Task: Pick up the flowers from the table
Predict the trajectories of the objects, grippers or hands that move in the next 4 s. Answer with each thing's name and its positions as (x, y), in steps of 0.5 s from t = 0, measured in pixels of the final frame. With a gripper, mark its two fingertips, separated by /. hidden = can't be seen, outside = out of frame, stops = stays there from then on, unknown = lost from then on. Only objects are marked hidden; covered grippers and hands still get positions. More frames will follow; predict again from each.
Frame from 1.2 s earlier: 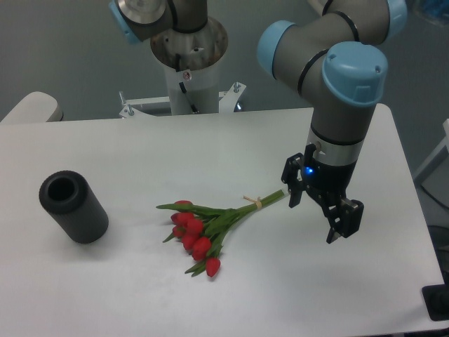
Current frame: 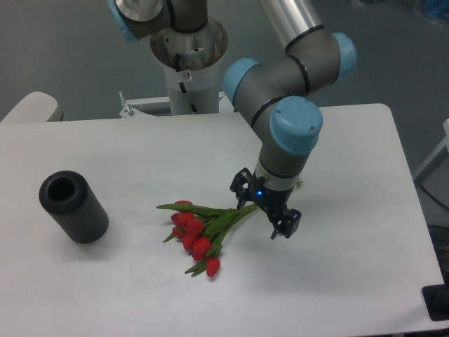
red tulip bouquet: (215, 225) (215, 225) (215, 225) (215, 225) (214, 227) (215, 230) (218, 234) (223, 245) (220, 247)
gripper: (274, 235)/(242, 208) (254, 223)/(226, 198) (243, 225)/(216, 200) (235, 230)/(209, 206) (228, 231)/(209, 213) (225, 229)/(214, 218) (230, 230)/(220, 221) (241, 244)/(231, 234) (240, 247)/(228, 237)

